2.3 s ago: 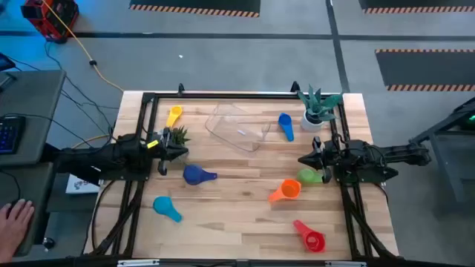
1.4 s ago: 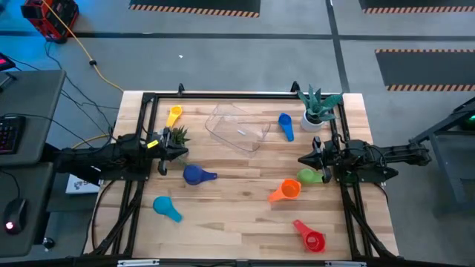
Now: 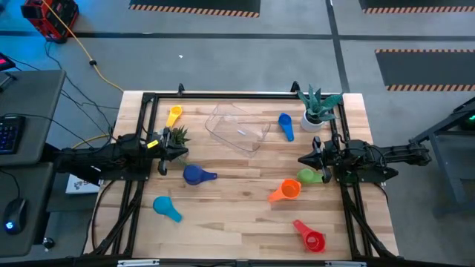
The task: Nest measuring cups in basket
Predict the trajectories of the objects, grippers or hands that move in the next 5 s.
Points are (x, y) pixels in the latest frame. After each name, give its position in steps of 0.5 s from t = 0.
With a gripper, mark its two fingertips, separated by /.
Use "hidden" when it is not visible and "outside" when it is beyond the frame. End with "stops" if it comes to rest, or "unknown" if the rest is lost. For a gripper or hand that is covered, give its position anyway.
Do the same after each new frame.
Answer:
robot's left gripper: (188, 151)/(188, 151) (188, 151)/(188, 151) (188, 151)/(188, 151) (188, 151)/(188, 151) (188, 151)/(188, 151) (188, 151)/(188, 151) (188, 151)/(188, 151) (185, 147)/(185, 147) (184, 158)/(184, 158) (175, 169)/(175, 169) (182, 173)/(182, 173)
robot's right gripper: (298, 160)/(298, 160) (298, 160)/(298, 160) (298, 160)/(298, 160) (299, 157)/(299, 157) (320, 125)/(320, 125) (279, 130)/(279, 130) (239, 172)/(245, 169) (220, 179)/(228, 178) (215, 175)/(222, 176) (214, 168)/(222, 170) (215, 168)/(222, 170)

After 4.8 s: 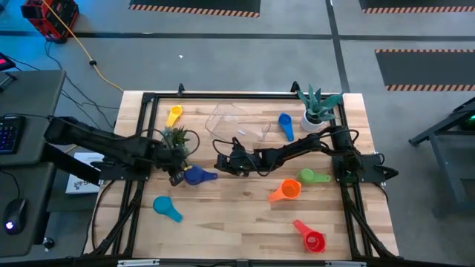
navy blue measuring cup: (197, 175) (204, 176) (205, 177) (206, 177) (207, 177) (207, 177) (212, 176) (221, 176) (230, 175) (226, 174) (217, 172)
robot's left gripper: (181, 171)/(181, 171) (189, 178)/(189, 178) (190, 180)/(190, 180) (192, 180)/(192, 180) (193, 179)/(193, 179) (193, 179)/(193, 179) (193, 178)/(193, 178) (190, 188)/(190, 188) (191, 156)/(191, 156) (184, 138)/(184, 139) (201, 166)/(198, 178)
robot's right gripper: (214, 167)/(222, 169) (216, 174)/(224, 176) (219, 171)/(228, 172) (220, 169)/(229, 170) (221, 170)/(229, 171) (223, 171)/(228, 171) (220, 174)/(225, 175) (224, 176)/(224, 176) (246, 160)/(246, 159) (227, 164)/(227, 164) (222, 162)/(222, 162)

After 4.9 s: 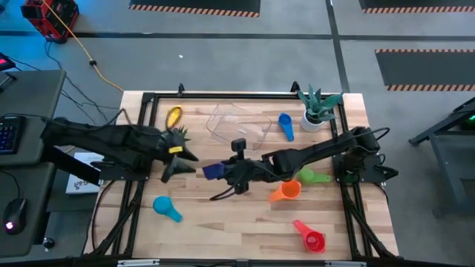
navy blue measuring cup: (217, 171) (217, 173) (214, 170) (194, 160) (200, 171) (225, 139) (238, 121) (237, 127) stops
robot's left gripper: (198, 162)/(196, 172) (207, 170)/(204, 182) (207, 178)/(206, 179) (192, 174)/(192, 175) (194, 181)/(194, 181) (219, 141)/(219, 141) (232, 128)/(232, 129) (228, 134)/(227, 135) (227, 133)/(226, 135) (231, 127)/(228, 134) (229, 109)/(228, 119)
robot's right gripper: (222, 162)/(222, 162) (222, 164)/(222, 164) (220, 162)/(220, 162) (242, 164)/(243, 153) (267, 167)/(272, 156) (268, 163)/(275, 154) (267, 157)/(274, 149) (265, 154)/(273, 146) stops

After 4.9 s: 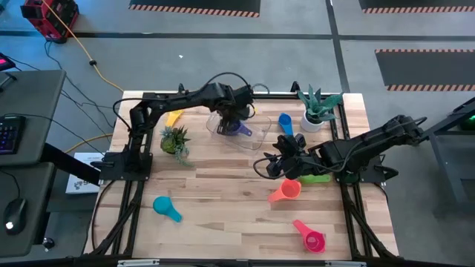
orange measuring cup: (287, 190) (287, 190) (287, 190) (287, 190) (287, 190) (287, 190) (286, 190) (285, 190) (284, 198) (268, 178) (242, 131)
robot's left gripper: (232, 113)/(230, 123) (230, 108)/(231, 115) (193, 128)/(191, 135) (182, 120)/(179, 128) (188, 122)/(186, 129) stops
robot's right gripper: (264, 153)/(272, 146) (264, 161)/(271, 153) (264, 161)/(271, 153) (266, 163)/(274, 158) (295, 193)/(305, 194) (293, 193)/(303, 195) (289, 192)/(299, 194) (286, 195)/(296, 197) (292, 199)/(295, 199) (278, 172)/(278, 172) (246, 120)/(246, 120)

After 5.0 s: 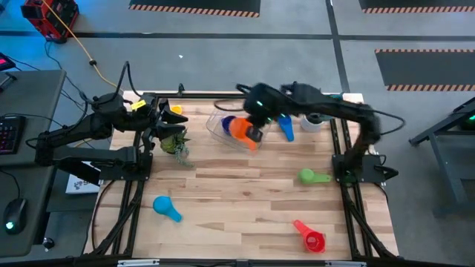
orange measuring cup: (242, 131) (241, 119) (235, 123) (233, 124) stops
robot's left gripper: (188, 120)/(185, 126) (187, 118)/(184, 125) (188, 118)/(186, 125) (189, 118)/(186, 124) (189, 118)/(186, 124) (189, 117)/(186, 125) (189, 118)/(186, 125) (192, 119)/(190, 126) (197, 120)/(195, 127) (196, 128)/(194, 134) (191, 150)/(190, 157)
robot's right gripper: (246, 120)/(246, 120) (240, 109)/(240, 109) (235, 113)/(235, 113) (235, 115)/(235, 115) (232, 116)/(233, 110) (242, 125)/(243, 118) (250, 160)/(253, 153) stops

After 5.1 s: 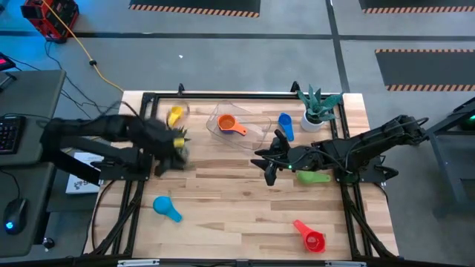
teal measuring cup: (166, 208) (166, 208) hidden (166, 207) (167, 203) (174, 199) (196, 163) (206, 134) (215, 126) (214, 106) (209, 98)
robot's left gripper: (184, 165)/(184, 171) (168, 202)/(171, 209) (172, 212)/(177, 219) (174, 216)/(178, 223) (176, 215)/(178, 219) (177, 208)/(177, 208) (184, 152)/(184, 152) (194, 135)/(194, 135) (199, 128)/(199, 128) (204, 121)/(204, 121) (195, 113)/(195, 113)
robot's right gripper: (251, 160)/(254, 153) (252, 161)/(255, 154) (255, 162)/(259, 155) (255, 158)/(258, 151) (254, 157)/(258, 151) (254, 157)/(258, 151) (240, 163)/(242, 155) (227, 151)/(233, 141) (224, 136)/(232, 134) (214, 115)/(217, 120) (218, 104)/(219, 110)

